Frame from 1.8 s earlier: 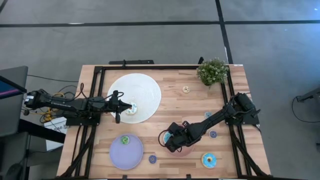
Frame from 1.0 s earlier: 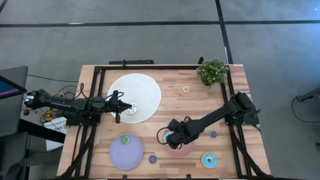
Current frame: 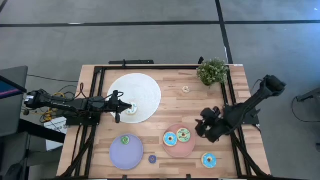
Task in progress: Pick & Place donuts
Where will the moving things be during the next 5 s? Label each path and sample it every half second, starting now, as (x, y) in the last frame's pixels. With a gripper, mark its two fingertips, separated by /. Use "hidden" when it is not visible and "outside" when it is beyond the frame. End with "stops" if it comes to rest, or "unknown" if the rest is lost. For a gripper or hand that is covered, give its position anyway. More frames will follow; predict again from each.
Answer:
white donut with blue stripes: (131, 109) (131, 109) (131, 109) (131, 109) (131, 109) (131, 109) (131, 108) (134, 110) (150, 124) (166, 137) (182, 150)
robot's left gripper: (132, 106)/(132, 106) (132, 106)/(132, 106) (132, 104)/(132, 104) (132, 100)/(133, 105) (129, 96)/(132, 100) (127, 100)/(130, 105) (127, 105)/(129, 109) (129, 105)/(130, 106) (149, 110)/(149, 111) (174, 141)/(174, 142) (180, 146)/(181, 148)
robot's right gripper: (196, 119)/(200, 115) (193, 112)/(197, 108) (192, 109)/(196, 105) (192, 108)/(196, 105) (192, 108)/(196, 105) (192, 108)/(195, 105) (192, 108)/(195, 105) (192, 108)/(195, 105) (192, 108)/(195, 105) (192, 109)/(195, 106) (192, 110)/(195, 107)

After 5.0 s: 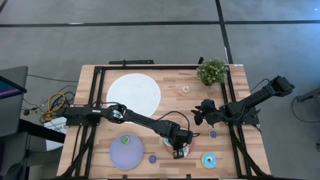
robot's left gripper: (180, 146)/(181, 148) (181, 143)/(181, 144) (180, 142)/(180, 144) (181, 139)/(182, 144) (181, 139)/(182, 145) (180, 136)/(182, 141) (182, 130)/(182, 137) (171, 120)/(171, 123) (155, 115)/(156, 116) (139, 110)/(139, 111) (136, 110)/(136, 111)
robot's right gripper: (192, 110)/(195, 107) (192, 110)/(195, 107) (192, 110)/(195, 107) (192, 111)/(195, 108) (192, 111)/(195, 108) (192, 111)/(195, 108) (192, 113)/(195, 109) (192, 113)/(195, 110) (191, 113)/(194, 110) (187, 114)/(190, 110) (182, 122)/(183, 114)

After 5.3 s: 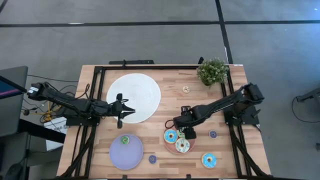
robot's right gripper: (185, 129)/(183, 120) (185, 129)/(183, 122) (184, 129)/(183, 124) (182, 131)/(181, 125) (181, 132)/(178, 126) (181, 133)/(179, 128) (181, 133)/(179, 128) (181, 132)/(179, 129) (180, 130)/(179, 127) (180, 130)/(178, 126) (181, 130)/(179, 123)

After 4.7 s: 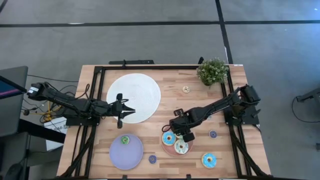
small cream donut: (186, 89) (186, 89) (186, 89) (186, 89) (186, 89) (186, 89) (186, 89) (186, 89) (183, 91) (166, 107) (150, 127)
robot's right gripper: (180, 130)/(178, 125) (182, 128)/(181, 121) (184, 126)/(184, 121) (187, 110)/(190, 106) (183, 98)/(189, 94) (182, 93)/(189, 92) (183, 92)/(190, 91) (183, 90)/(189, 89) (183, 91)/(188, 91) (166, 109)/(168, 105) (150, 131)/(150, 125)

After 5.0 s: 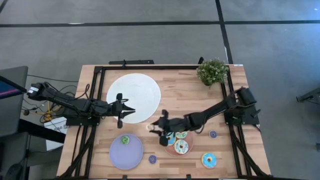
small cream donut: (150, 127) (138, 139) (138, 141) (136, 143) (133, 145) (135, 145) stops
robot's right gripper: (150, 131)/(150, 125) (139, 142)/(139, 137) (139, 145)/(140, 139) (135, 148)/(135, 143) (134, 148)/(134, 142) (134, 149)/(135, 141) (134, 147)/(134, 138) (151, 136)/(151, 129) (160, 127)/(160, 122) (167, 112)/(168, 108) (165, 108)/(165, 103)

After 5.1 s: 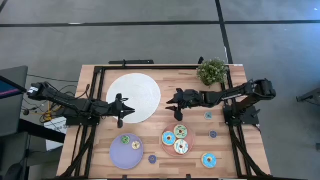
robot's left gripper: (135, 110)/(135, 111) (146, 111)/(146, 111) (164, 125)/(164, 125) (173, 138)/(173, 138) (172, 142)/(172, 142) (167, 143)/(167, 143) (162, 142)/(164, 148) (159, 139)/(160, 148) (157, 142)/(159, 153) (151, 146)/(153, 157) (152, 157)/(150, 168)
robot's right gripper: (166, 108)/(166, 104) (174, 104)/(175, 100) (176, 105)/(176, 101) (176, 105)/(177, 101) (176, 106)/(177, 102) (177, 107)/(177, 103) (176, 108)/(177, 104) (177, 111)/(177, 108) (176, 112)/(178, 109) (177, 114)/(179, 111) (177, 117)/(179, 113)

